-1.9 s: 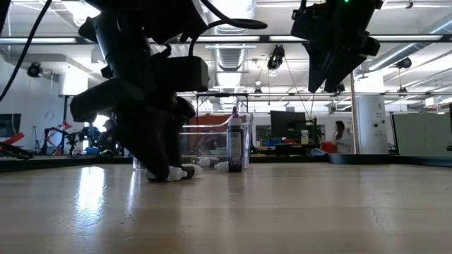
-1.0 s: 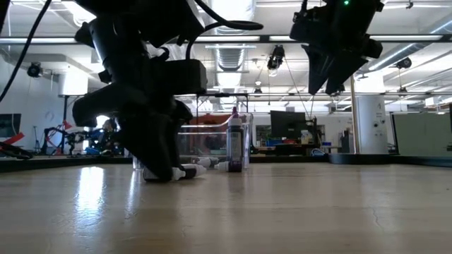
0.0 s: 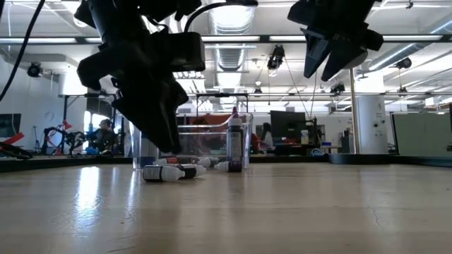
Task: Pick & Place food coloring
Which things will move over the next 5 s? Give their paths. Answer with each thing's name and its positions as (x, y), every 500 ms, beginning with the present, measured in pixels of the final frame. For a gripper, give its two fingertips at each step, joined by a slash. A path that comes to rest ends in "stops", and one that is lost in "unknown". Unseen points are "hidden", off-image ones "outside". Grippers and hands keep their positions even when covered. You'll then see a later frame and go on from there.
small dark bottle with white cap: (163, 174) (160, 174) (159, 174) (158, 174) (183, 98) (193, 73) (198, 99) (201, 139) (205, 162) stops
robot's left gripper: (180, 152)/(176, 153) (175, 171)/(170, 172) (177, 179)/(172, 181) (174, 184)/(173, 184) (205, 86)/(205, 86) (204, 82)/(208, 83) (169, 103)/(169, 96) (184, 143)/(190, 139) (166, 146)/(170, 145) (151, 147)/(155, 146) (153, 147)/(158, 146)
robot's right gripper: (308, 77)/(323, 80) (309, 80)/(325, 83) (311, 84)/(328, 86) (311, 84)/(328, 86) (310, 81)/(326, 83) (309, 80)/(326, 83) (287, 84)/(294, 88) (272, 116)/(275, 119) (237, 131)/(244, 134) (229, 130)/(237, 132) (230, 132)/(238, 133)

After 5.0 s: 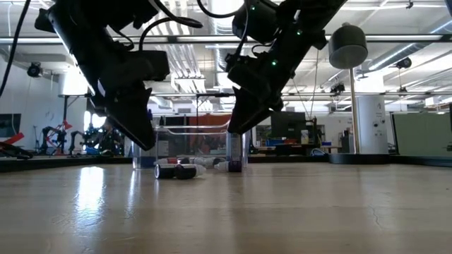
small black bottle with white cap: (189, 171) (189, 171) (189, 171) (189, 171) (189, 171) (187, 168) (192, 151) (202, 147) (190, 159) (188, 162) (186, 162)
robot's left gripper: (153, 147)/(158, 146) (168, 149)/(169, 149) (124, 156)/(124, 152) (108, 151)/(112, 144) (104, 159)/(109, 152) (106, 157)/(111, 151) (106, 157)/(111, 152) (110, 156)/(116, 150) (168, 145)/(169, 144) (183, 147)/(182, 147) (184, 164)/(183, 167)
robot's right gripper: (230, 132)/(238, 133) (249, 117)/(251, 122) (214, 138)/(210, 136) (204, 170)/(196, 163) (205, 177)/(199, 173) (197, 174)/(196, 173) (190, 132)/(191, 132) (214, 81)/(224, 86) (254, 71)/(260, 75) (291, 88)/(303, 92) (292, 93)/(309, 97)

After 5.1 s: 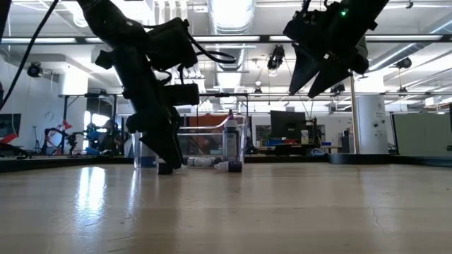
small navy bottle with white cap: (172, 168) (171, 168) (170, 168) (170, 168) (170, 168) (171, 164) (197, 87) (193, 112) (188, 137) (184, 162) (184, 162)
small black bottle with white cap: (186, 162) (184, 162) (182, 162) hidden hidden hidden (178, 162) (177, 162) stops
robot's left gripper: (185, 165)/(184, 168) (182, 166)/(182, 168) (193, 148)/(194, 151) (184, 153)/(187, 157) (182, 171)/(184, 175) (182, 172)/(183, 173) (209, 89)/(209, 89) (201, 99)/(206, 98) (185, 88)/(184, 83) (200, 133)/(204, 130) (206, 152)/(212, 151)
robot's right gripper: (292, 92)/(309, 96) (295, 96)/(311, 98) (296, 97)/(312, 100) (300, 102)/(315, 104) (303, 107)/(319, 109) (307, 111)/(322, 111) (308, 111)/(321, 111) (308, 112)/(321, 113) (283, 114)/(297, 122) (266, 140)/(284, 152) (245, 155)/(263, 168)

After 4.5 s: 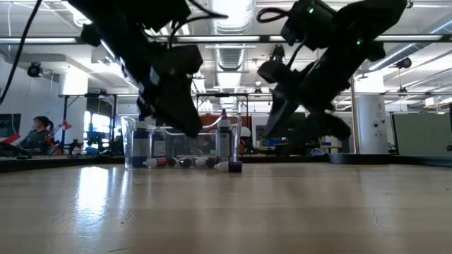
small purple bottle with white cap: (229, 167) (229, 167) (229, 167) (220, 168) (219, 168) (218, 168) (218, 167) (214, 168) (212, 168) (213, 168) (202, 168)
robot's left gripper: (200, 133)/(204, 130) (206, 152)/(212, 151) (208, 154)/(214, 154) (200, 162)/(205, 161) (201, 160)/(207, 160) (213, 149)/(218, 148) (233, 153)/(238, 153) (232, 161)/(236, 164) (223, 146)/(227, 148) (223, 152)/(221, 155) (222, 163)/(215, 167)
robot's right gripper: (266, 140)/(284, 152) (245, 155)/(263, 168) (218, 146)/(234, 159) (214, 155)/(231, 170) (210, 141)/(225, 158) (251, 115)/(266, 126) (292, 111)/(308, 121) (299, 115)/(316, 125) (301, 118)/(317, 127) stops

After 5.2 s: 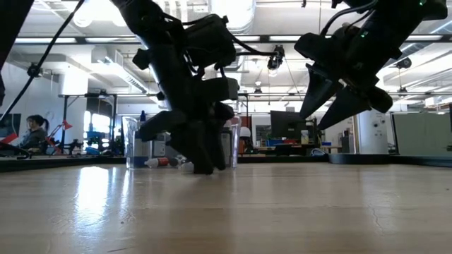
robot's left gripper: (223, 169)/(216, 174) (210, 139)/(211, 143) (207, 153)/(210, 154) (214, 151)/(213, 155) (213, 159)/(206, 165) (209, 167)/(202, 172) (198, 141)/(205, 143) (192, 159)/(201, 159) (189, 161)/(198, 160) (199, 149)/(208, 148) (190, 140)/(200, 139)
robot's right gripper: (302, 119)/(318, 128) (302, 119)/(319, 128) (305, 122)/(322, 130) (306, 124)/(323, 132) (310, 128)/(327, 136) (311, 129)/(327, 137) (312, 131)/(329, 138) (316, 136)/(333, 143) stops

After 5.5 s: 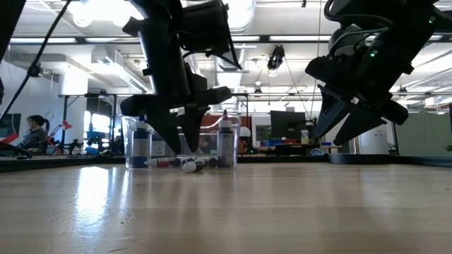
small purple bottle with white cap: (194, 167) (195, 166) (195, 166) (191, 166) (194, 157) (206, 118) (206, 117) (206, 161) stops
robot's left gripper: (185, 151)/(196, 151) (187, 155)/(197, 155) (190, 165)/(200, 166) (190, 170)/(199, 170) (195, 169)/(196, 169) (209, 94)/(209, 94) (196, 94)/(203, 92) (167, 8)/outside outside (144, 23)/(145, 8) (124, 70)/(125, 58)
robot's right gripper: (317, 138)/(334, 144) (317, 137)/(334, 144) (317, 137)/(335, 144) (318, 138)/(336, 145) (318, 138)/(336, 145) (323, 143)/(341, 150) (326, 146)/(344, 153) (303, 118)/(317, 127) (300, 20)/(301, 39) (344, 6)/(337, 27) (370, 10)/(360, 33)

